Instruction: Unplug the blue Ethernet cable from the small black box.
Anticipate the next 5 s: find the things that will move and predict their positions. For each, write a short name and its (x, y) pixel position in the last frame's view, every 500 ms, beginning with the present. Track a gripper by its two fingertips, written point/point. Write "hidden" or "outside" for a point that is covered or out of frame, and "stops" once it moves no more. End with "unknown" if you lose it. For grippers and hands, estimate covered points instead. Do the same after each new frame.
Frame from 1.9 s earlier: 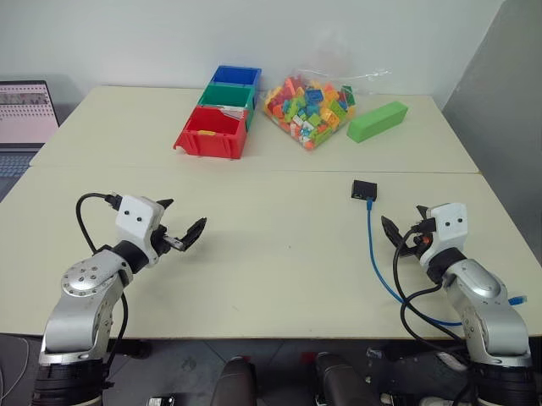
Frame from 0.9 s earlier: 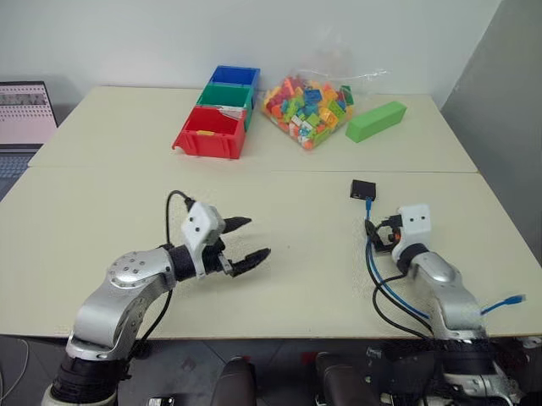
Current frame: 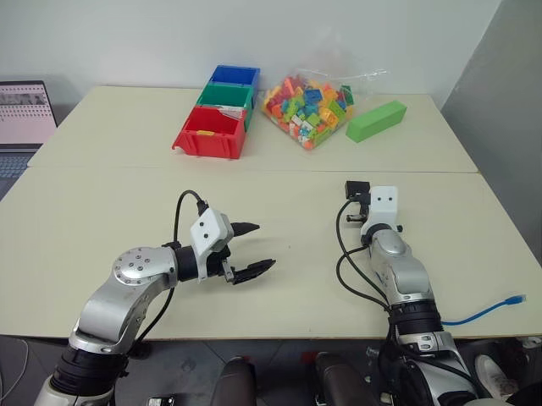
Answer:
small black box: (357, 190) (309, 221) (260, 252) (258, 249) (256, 247) (248, 248) (244, 248) stops
blue Ethernet cable: (402, 304) (399, 296) (396, 288) (396, 288) (393, 287) (386, 285) (379, 286) stops
left gripper: (260, 227)/(276, 261) (259, 230)/(270, 259) (258, 234)/(263, 258) (258, 241)/(264, 251) (256, 241)/(262, 249) (251, 242)/(255, 252) (246, 242)/(250, 251) (243, 244)/(246, 253) stops
right gripper: (359, 200)/(364, 200) (321, 222)/(323, 217) (282, 243)/(282, 234) (281, 240)/(280, 231) (280, 248)/(277, 227) (276, 253)/(280, 214) (260, 245)/(268, 223) (262, 251)/(267, 228) (260, 244)/(263, 233) (262, 245)/(264, 235) (263, 245)/(265, 238)

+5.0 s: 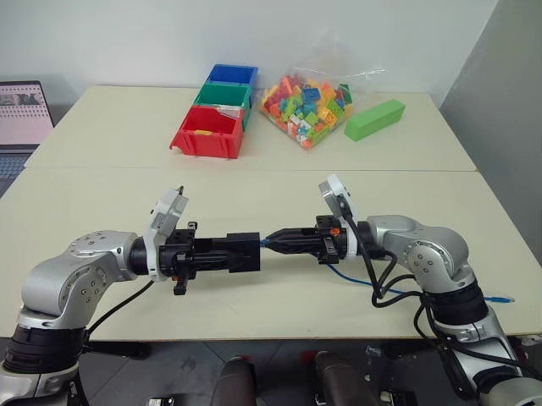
small black box: (244, 252) (245, 253) (247, 253) (248, 253) (248, 253) (248, 253) (246, 258) (234, 251) (216, 225) (187, 183) (177, 185)
blue Ethernet cable: (381, 287) (383, 288) (384, 288) (385, 288) (385, 289) (384, 290) (383, 292) (385, 274) (388, 255) (400, 266) (406, 272)
left gripper: (246, 245)/(248, 255) (248, 246)/(251, 256) (249, 246)/(253, 256) (251, 246)/(254, 256) (251, 246)/(254, 256) (251, 246)/(254, 256) (248, 252)/(252, 262) (235, 245)/(239, 255) (216, 219)/(223, 228) (186, 178)/(196, 185) (172, 182)/(186, 187)
right gripper: (263, 245)/(265, 238) (265, 245)/(267, 238) (268, 247)/(270, 238) (269, 250)/(272, 238) (268, 249)/(272, 239) (266, 249)/(272, 240) (269, 254)/(275, 245) (285, 205)/(289, 198) (301, 166)/(308, 157) (289, 187)/(304, 166) (270, 207)/(286, 176)

